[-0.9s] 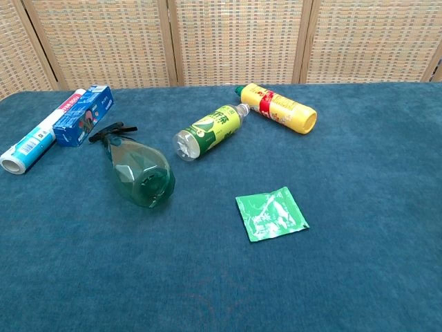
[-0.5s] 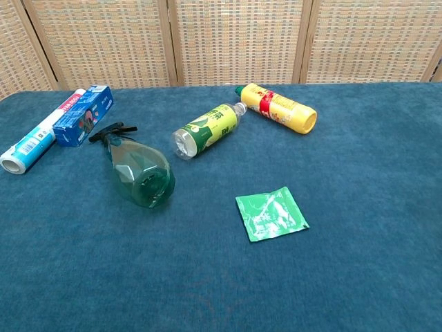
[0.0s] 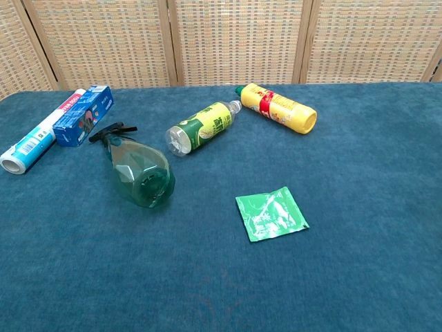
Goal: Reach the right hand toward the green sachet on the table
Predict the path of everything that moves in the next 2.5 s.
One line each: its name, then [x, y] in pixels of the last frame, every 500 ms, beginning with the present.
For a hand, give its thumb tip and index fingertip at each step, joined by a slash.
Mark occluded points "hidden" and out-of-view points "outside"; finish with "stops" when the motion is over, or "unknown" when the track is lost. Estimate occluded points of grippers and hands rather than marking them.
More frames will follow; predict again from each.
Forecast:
right robot hand: outside outside outside [414, 203]/[364, 166] [357, 207]/[312, 182] [319, 212]/[284, 196]

